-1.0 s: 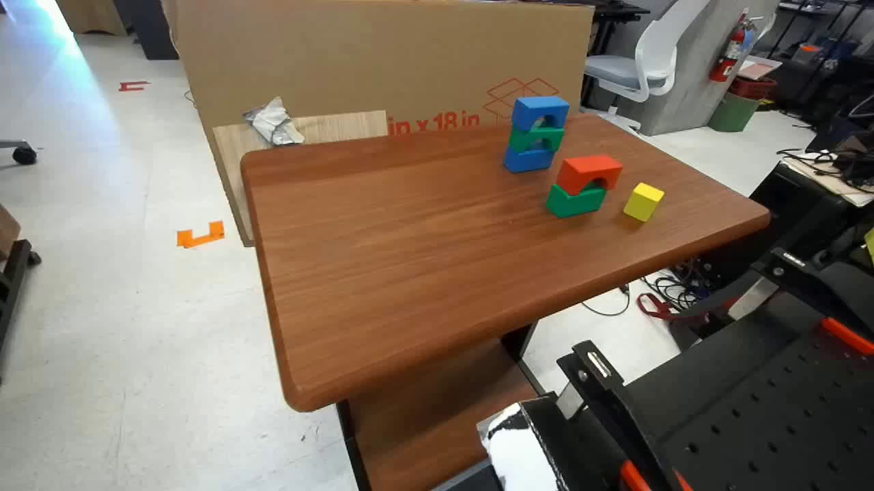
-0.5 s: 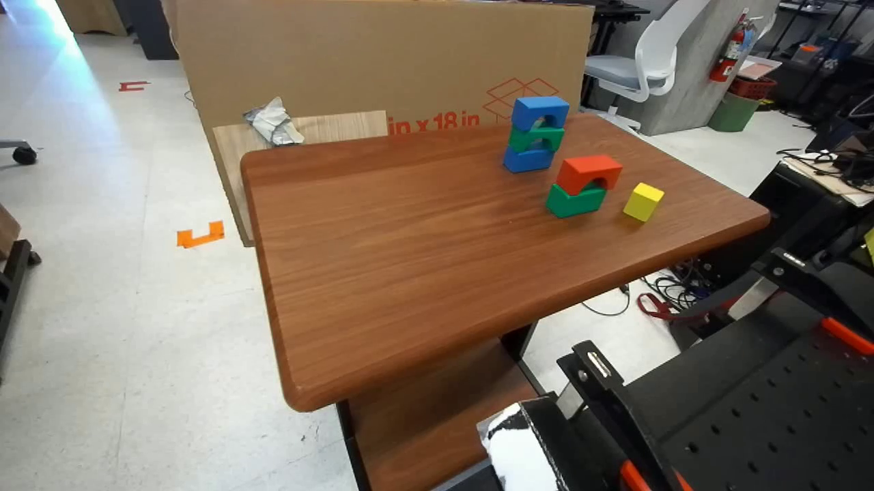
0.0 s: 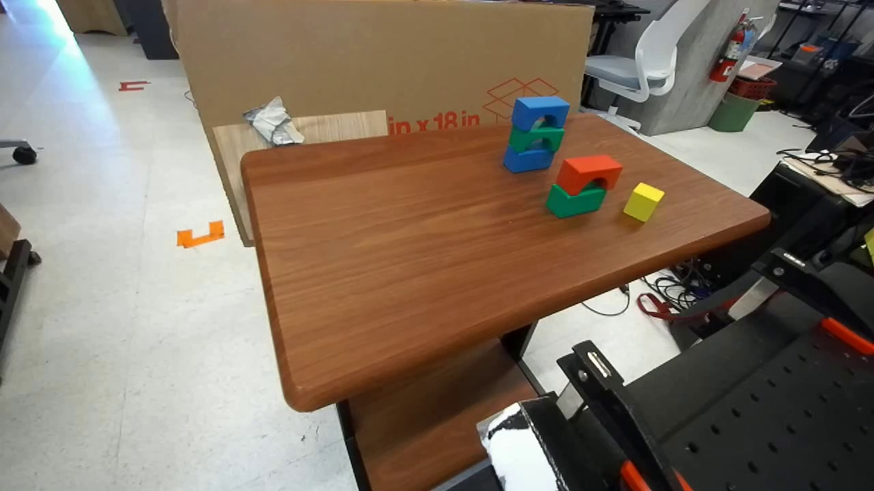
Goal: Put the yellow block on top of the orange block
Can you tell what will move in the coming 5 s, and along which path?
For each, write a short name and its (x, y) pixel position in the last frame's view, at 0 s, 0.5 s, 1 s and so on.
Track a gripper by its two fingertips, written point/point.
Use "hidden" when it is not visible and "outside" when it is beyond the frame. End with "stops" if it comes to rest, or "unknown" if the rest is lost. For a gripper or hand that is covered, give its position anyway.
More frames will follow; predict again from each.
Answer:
gripper: outside outside outside (852, 91)/(805, 94) (786, 144)/(737, 157) (745, 175)/(702, 197) (731, 187)/(694, 215) (710, 201)/(675, 229) (698, 196)/(664, 224) (671, 197)/(641, 224) (654, 207)/(642, 218)

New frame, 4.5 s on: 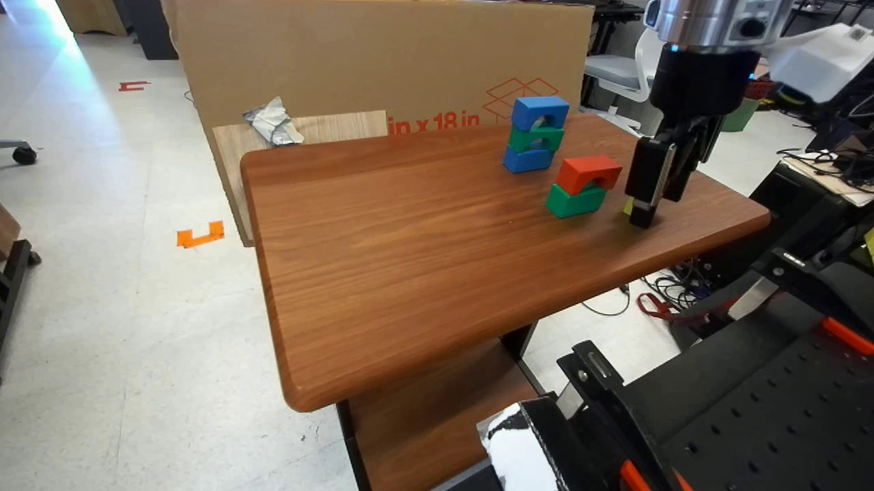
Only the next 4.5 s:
yellow block: (643, 202) (644, 193) (643, 183) (631, 167) (620, 151) (609, 139) (600, 143) (593, 146) stops
gripper: (669, 198)/(641, 224) (654, 206)/(642, 217) (659, 189)/(644, 196) (647, 128)/(627, 130) (640, 135)/(618, 137) (623, 153)/(601, 155) (612, 161)/(589, 163) (622, 152)/(574, 157) (662, 107)/(592, 109) (723, 79)/(647, 76)

